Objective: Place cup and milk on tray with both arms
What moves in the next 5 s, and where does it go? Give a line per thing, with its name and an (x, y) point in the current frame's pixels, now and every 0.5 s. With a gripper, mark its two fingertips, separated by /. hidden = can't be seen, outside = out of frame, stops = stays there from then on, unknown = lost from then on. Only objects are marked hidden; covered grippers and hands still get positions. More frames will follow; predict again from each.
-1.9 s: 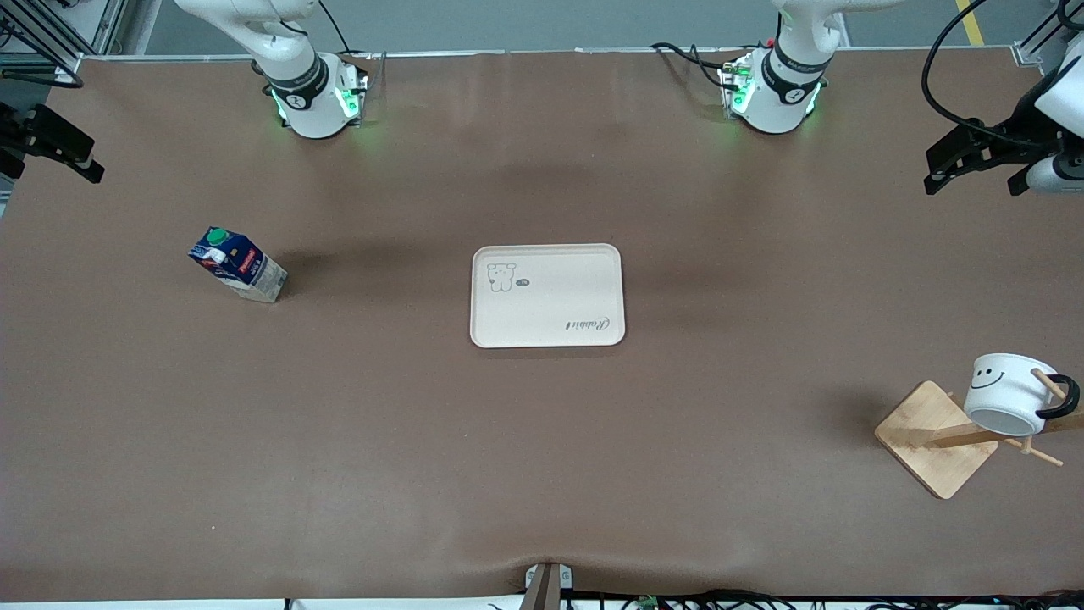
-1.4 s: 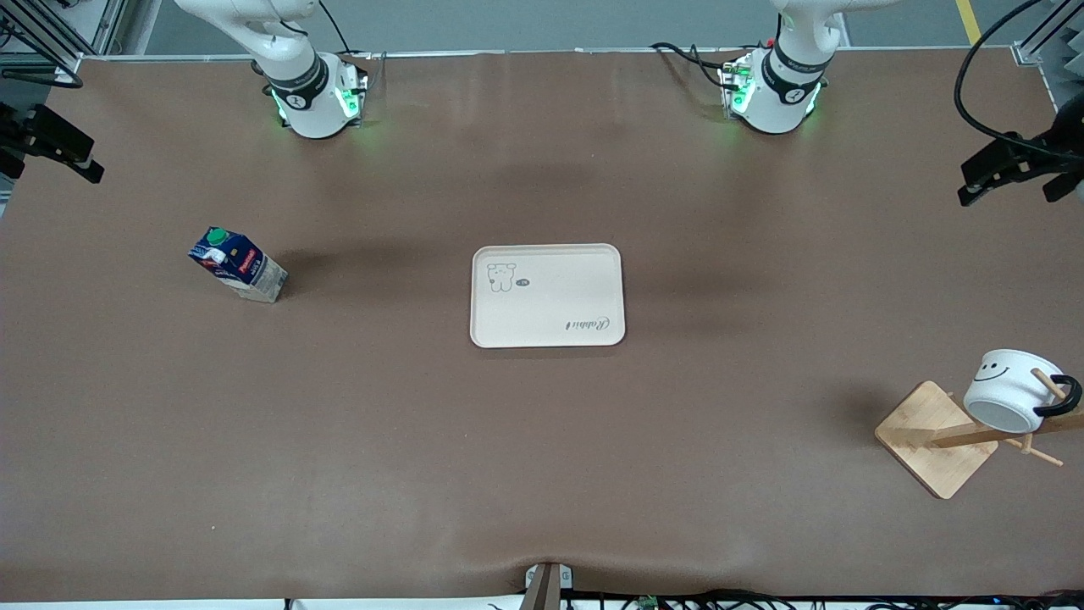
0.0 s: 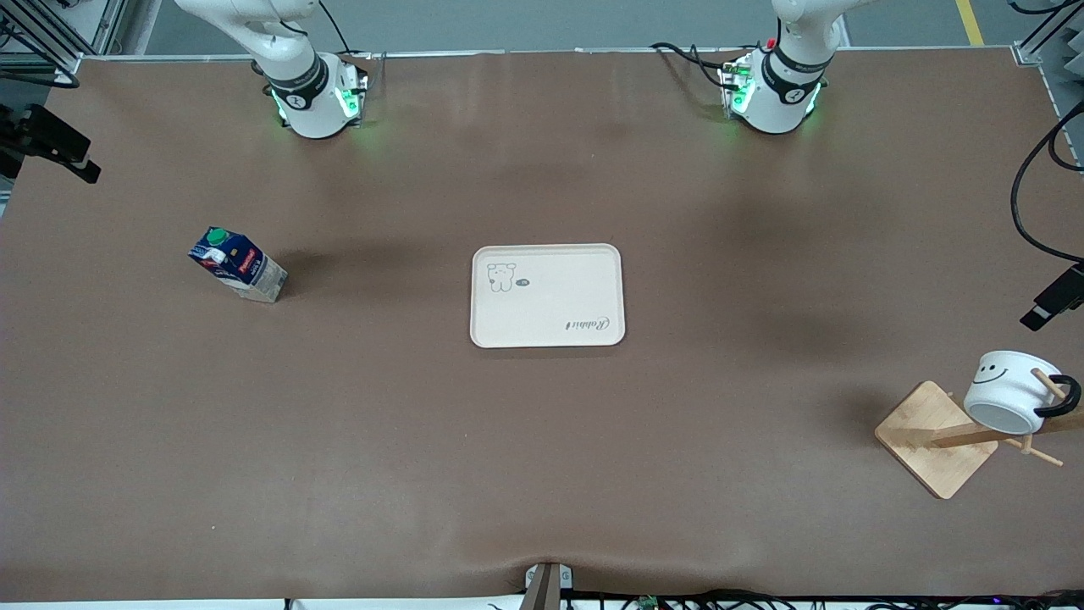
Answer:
white smiley mug: (1013, 391) (1013, 393) (1013, 393) (1013, 393) (1014, 394) (1024, 384) (1020, 383) (1010, 375) (936, 351) (854, 326) (713, 305)
left gripper: (95, 181)/(100, 169) (98, 186)/(103, 174) (95, 191)/(100, 179) (99, 203)/(104, 191) (119, 243)/(124, 231) (152, 256)/(156, 245) (192, 264)/(197, 254) (165, 271)/(171, 259) (183, 265)/(188, 253) (204, 259)/(207, 247) (216, 254)/(219, 239)
right gripper: (1033, 330)/(1021, 320) (1023, 346)/(1010, 337) (1007, 365)/(995, 356) (1013, 379)/(1000, 369) (1015, 383)/(1001, 372) (1016, 383)/(1004, 371) (1011, 383)/(1000, 373) (1000, 373)/(990, 363) (923, 347)/(914, 338) (837, 321)/(830, 312) (693, 300)/(687, 291)

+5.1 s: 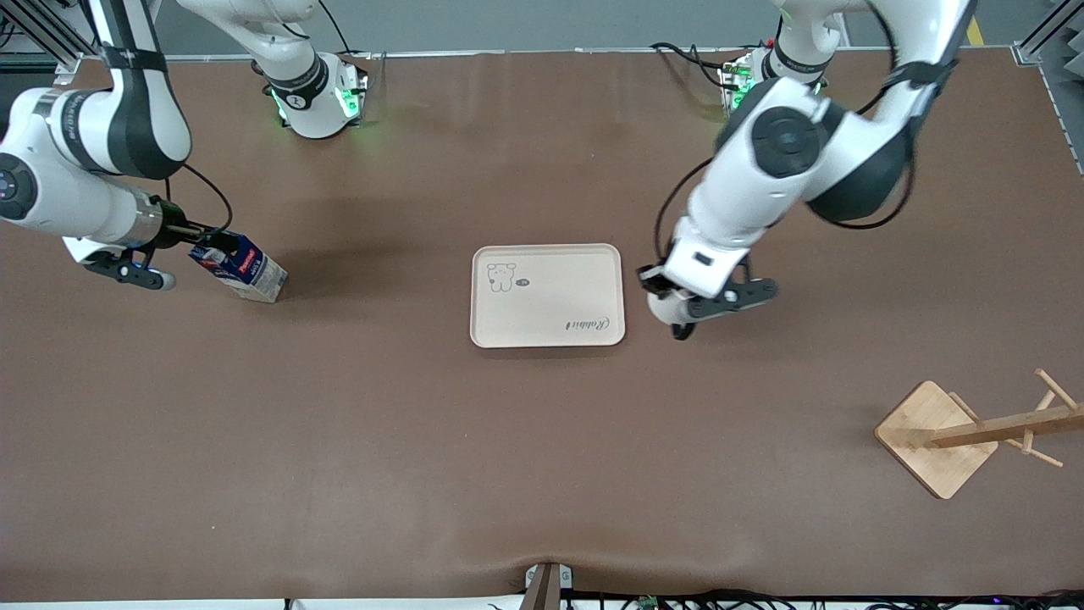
white smiley mug: (679, 300) (607, 290) (594, 280) stops
blue and white milk carton: (241, 266) (231, 266) (204, 265) (201, 266) (282, 262) (423, 268) (494, 281) stops
left gripper: (219, 252)/(222, 237) (216, 251)/(220, 235) (178, 247)/(183, 230) (171, 247)/(176, 229) (260, 244)/(265, 225) (413, 255)/(424, 236) (490, 272)/(511, 257) (460, 279)/(482, 267) (397, 284)/(415, 271) (335, 289)/(348, 276) (246, 278)/(254, 262)
right gripper: (659, 295)/(652, 286) (589, 287)/(582, 279) (577, 279)/(570, 273) (575, 277)/(568, 271) (562, 297)/(555, 289) (599, 332)/(589, 322) (695, 361)/(683, 349) (770, 354)/(759, 340) (819, 314)/(809, 300) (867, 273)/(858, 260) (916, 236)/(907, 223)

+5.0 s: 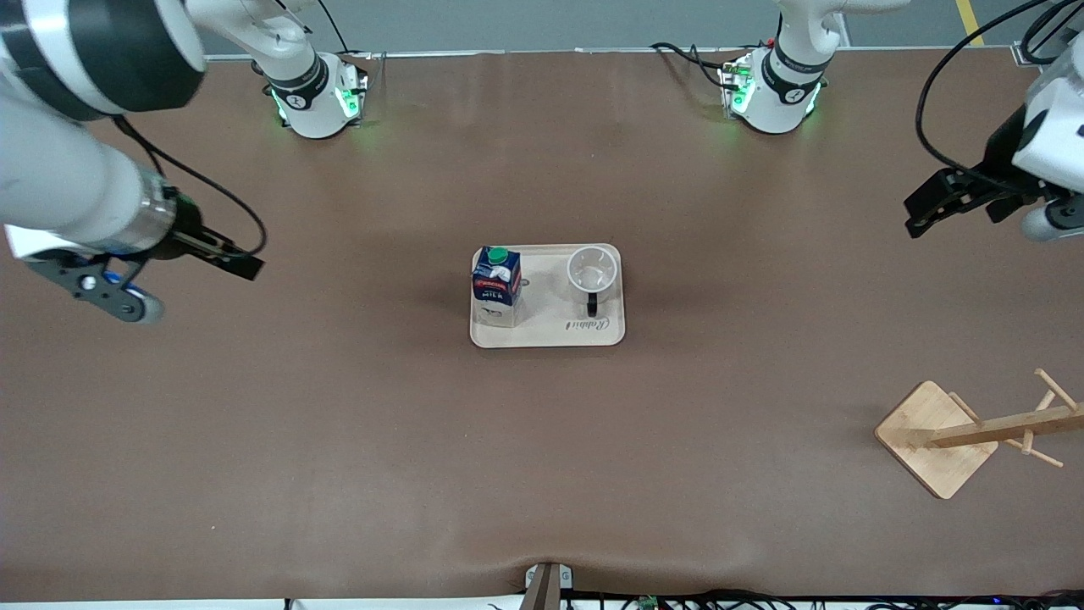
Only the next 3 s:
left gripper: (254, 278)/(263, 263) (90, 271)/(95, 258) (91, 226)/(97, 213) (77, 211)/(83, 198) (63, 197)/(70, 184) stops
right gripper: (915, 237)/(906, 224) (938, 217)/(931, 204) (933, 214)/(928, 200) (927, 204)/(922, 191) (920, 195)/(915, 182) stops

